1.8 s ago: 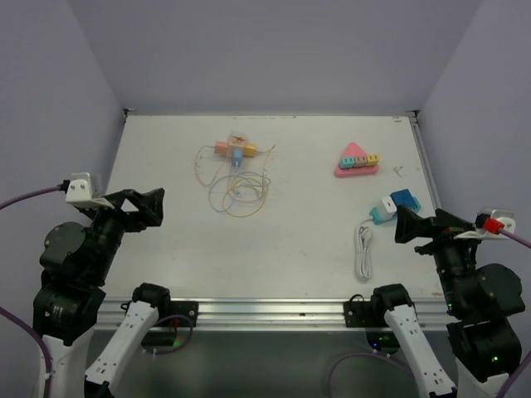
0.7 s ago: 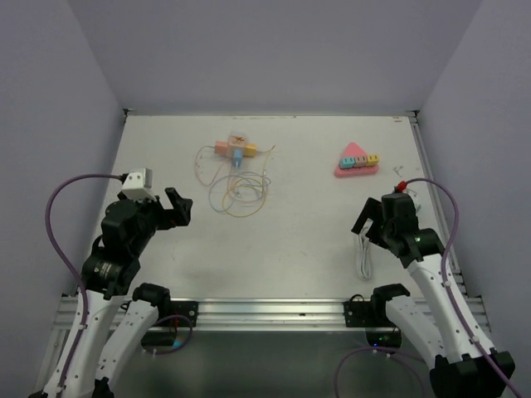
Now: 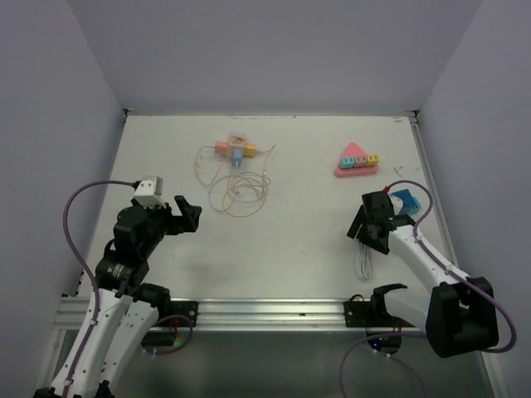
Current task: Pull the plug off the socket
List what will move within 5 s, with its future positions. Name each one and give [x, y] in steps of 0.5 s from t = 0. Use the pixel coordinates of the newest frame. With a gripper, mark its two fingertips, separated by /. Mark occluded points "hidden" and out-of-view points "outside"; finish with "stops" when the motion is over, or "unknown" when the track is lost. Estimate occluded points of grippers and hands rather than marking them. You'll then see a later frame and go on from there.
teal power strip: [395, 210] [356, 213] [301, 220] [254, 229] stops
blue cube adapter: [403, 201] [361, 203] [303, 211] [254, 220] stops
robot's left gripper: [172, 208]/[200, 207] [173, 208]/[201, 207] [174, 208]/[202, 208] [174, 209]/[202, 208] [176, 210]/[204, 210] [197, 215]/[220, 211] [225, 216]/[243, 209] [240, 228]/[256, 220] [245, 231]/[259, 222] stops
robot's right gripper: [354, 237]/[375, 246] [337, 240]/[345, 241] [273, 270]/[280, 265] [277, 279]/[284, 273] [286, 274]/[304, 261] [279, 255]/[301, 242] [282, 258]/[303, 245] [279, 258]/[301, 245] [276, 258]/[296, 245] [262, 246]/[284, 235] [250, 239]/[272, 229]

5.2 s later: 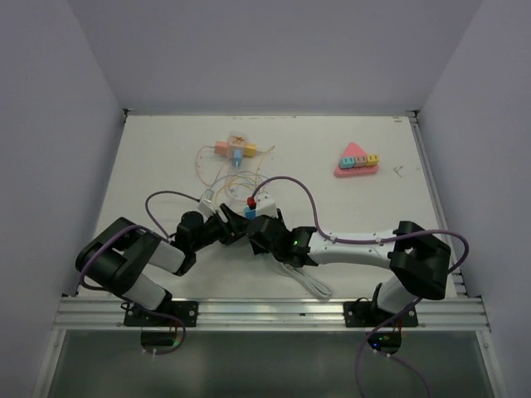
white charger plug: hidden hidden hidden [285, 229] [320, 224] [337, 214] [334, 210] stops
robot's left gripper: [249, 230]/[257, 223] [251, 229]/[261, 222] [255, 230]/[265, 222] [255, 231]/[264, 223] [255, 231]/[264, 223] [253, 233]/[264, 224] [251, 235]/[264, 224] [237, 232]/[256, 224] [237, 199]/[262, 208] [259, 205]/[277, 228] [257, 215]/[270, 237]
robot's right gripper: [254, 238]/[270, 231] [257, 238]/[273, 232] [263, 237]/[280, 231] [277, 213]/[295, 211] [325, 212]/[342, 215] [331, 206]/[347, 211] [325, 190]/[350, 195] [305, 216]/[328, 217] [305, 227]/[326, 225] [307, 228]/[328, 226] [308, 233]/[329, 230]

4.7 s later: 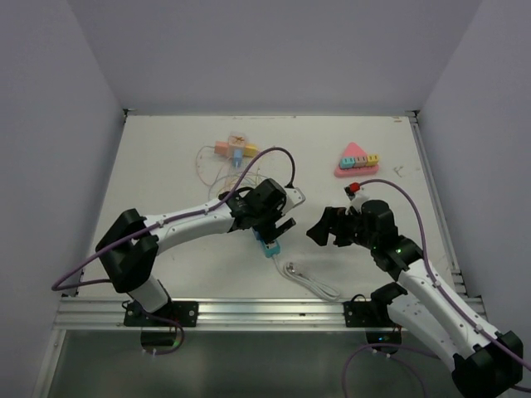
teal power strip: [265, 232] [265, 233] [267, 232] [273, 230] [277, 224] [274, 230] [271, 234] [266, 230] [270, 227] [268, 223] [265, 219]
blue cube adapter: [263, 224] hidden hidden [268, 224] [267, 222] [264, 227] [262, 231] [255, 228] [258, 225] [255, 221] [249, 217]
robot's left gripper: [258, 210]/[274, 234] [260, 217]/[270, 234] [258, 214]/[270, 230] [259, 214]/[274, 228] [257, 218]/[272, 231] [253, 224]/[269, 235] [251, 227]/[267, 238] [242, 221]/[259, 231] [248, 219]/[266, 229] [241, 214]/[259, 224] [235, 210]/[255, 219]
robot's right gripper: [308, 232]/[329, 229] [306, 234]/[327, 231] [292, 236]/[311, 236] [273, 240]/[290, 239] [277, 239]/[283, 239] [275, 243]/[281, 244] [273, 246]/[278, 247] [266, 240]/[271, 240] [268, 236]/[273, 237] [265, 233]/[270, 234] [261, 228]/[266, 229]

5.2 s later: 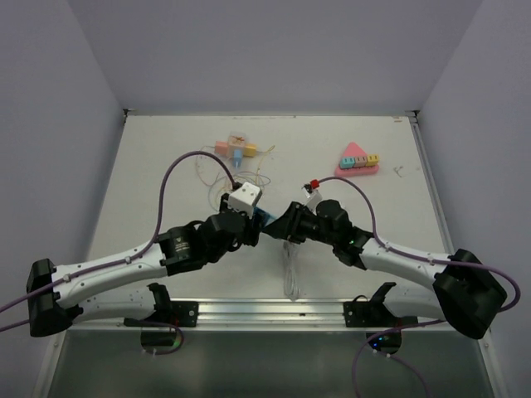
teal power strip: [269, 221] [295, 214] [323, 204] [346, 197] hidden [397, 198] [402, 191] [402, 194] [402, 198] stops
blue cube adapter: [255, 220] [275, 183] [253, 203] [272, 215] hidden hidden [303, 234] stops
pink triangular socket: [356, 163] [356, 163] [356, 163] [356, 163] [356, 163] [356, 163] [356, 163] [356, 163] [356, 163] [355, 163] [345, 163]
dusty pink plug: [360, 161] [360, 161] [360, 161] [360, 161] [360, 161] [360, 161] [360, 161] [360, 161] [360, 161] [359, 161] [349, 162]
teal plug: [347, 163] [347, 163] [347, 163] [347, 163] [347, 163] [347, 163] [347, 163] [347, 163] [347, 163] [346, 162] [336, 162]
robot's left gripper: [245, 213]/[264, 222] [262, 180]/[282, 188] [240, 199]/[260, 206] [281, 210]/[298, 219] [304, 212]/[319, 222] [308, 205]/[329, 221] [285, 181]/[311, 192] [219, 172]/[247, 173] [191, 177]/[221, 179] [177, 186]/[208, 186] [173, 184]/[204, 183]
robot's right gripper: [266, 230]/[271, 232] [292, 223]/[299, 227] [317, 216]/[325, 218] [351, 211]/[360, 214] [376, 208]/[385, 213] [390, 200]/[396, 207] [390, 195]/[397, 203] [397, 187]/[412, 210] [392, 180]/[412, 201] [371, 142]/[389, 158] [352, 145]/[372, 158]

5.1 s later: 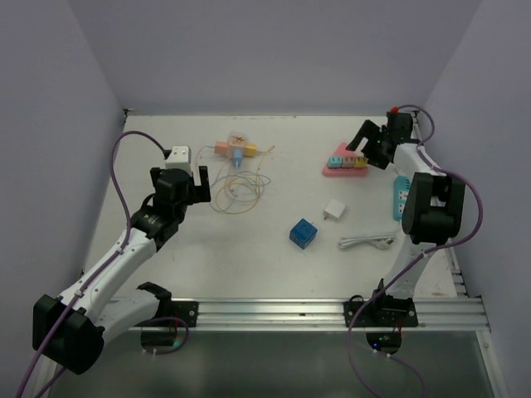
pink triangular socket: [344, 163] [327, 165] [325, 163] [325, 163] [323, 162] [320, 160] [318, 155] [301, 167] [293, 176] [295, 190] [298, 192]
yellow plug: [361, 162] [333, 168] [330, 167] [330, 167] [330, 167] [324, 164] [315, 162] [297, 177] [288, 189] [289, 204] [290, 207]
dusty pink plug: [348, 162] [324, 161] [322, 159] [322, 159] [321, 159] [315, 156] [307, 153] [288, 168] [280, 179] [280, 194] [283, 196]
teal plug: [334, 162] [315, 152] [313, 151] [313, 151] [312, 151] [307, 148] [301, 145] [281, 161] [272, 170] [271, 183] [276, 185]
robot's left gripper: [173, 184]/[204, 183] [173, 184]/[204, 183] [173, 185]/[204, 184] [173, 186]/[204, 185] [175, 188]/[205, 188] [175, 189]/[205, 189] [175, 187]/[206, 186] [190, 186]/[219, 184] [238, 189]/[265, 185] [268, 209]/[292, 197] [275, 214]/[293, 200]
robot's right gripper: [347, 149]/[366, 161] [308, 164]/[329, 173] [337, 155]/[354, 167] [334, 161]/[344, 169] [328, 159]/[334, 167] [326, 160]/[329, 165] [325, 150]/[328, 154] [304, 171]/[310, 173] [297, 178]/[303, 179] [297, 193]/[304, 194] [300, 196]/[307, 197]

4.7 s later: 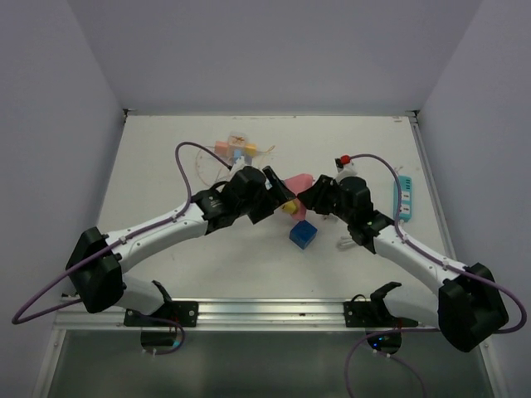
pink triangular socket: [296, 192] [299, 192] [302, 196] [306, 196] [316, 200] [318, 197] [314, 194] [310, 198] [306, 200] stops
yellow plug: [290, 206] [291, 207] [293, 211] [291, 210] [285, 204] [275, 213] [271, 226] [275, 228] stops
dusty pink plug: [280, 197] [285, 195] [287, 198] [291, 198] [300, 200] [302, 197] [298, 195] [295, 201] [291, 204] stops
teal plug: [273, 186] [279, 184] [282, 187] [285, 189] [296, 192] [298, 189] [292, 187] [288, 193] [284, 196] stops
robot's left gripper: [273, 210]/[294, 196] [279, 214]/[294, 202] [288, 209]/[294, 204] [288, 211]/[292, 205] [282, 204]/[286, 197] [259, 214]/[265, 210] [269, 226]/[275, 224] [265, 226]/[284, 218] [266, 210]/[283, 196] [278, 212]/[294, 197] [284, 209]/[290, 203]
robot's right gripper: [299, 195]/[306, 196] [301, 195]/[308, 196] [303, 196]/[310, 197] [305, 196]/[312, 198] [321, 201]/[328, 203] [321, 195]/[328, 197] [314, 194]/[322, 195] [313, 197]/[320, 198] [308, 200]/[315, 200] stops

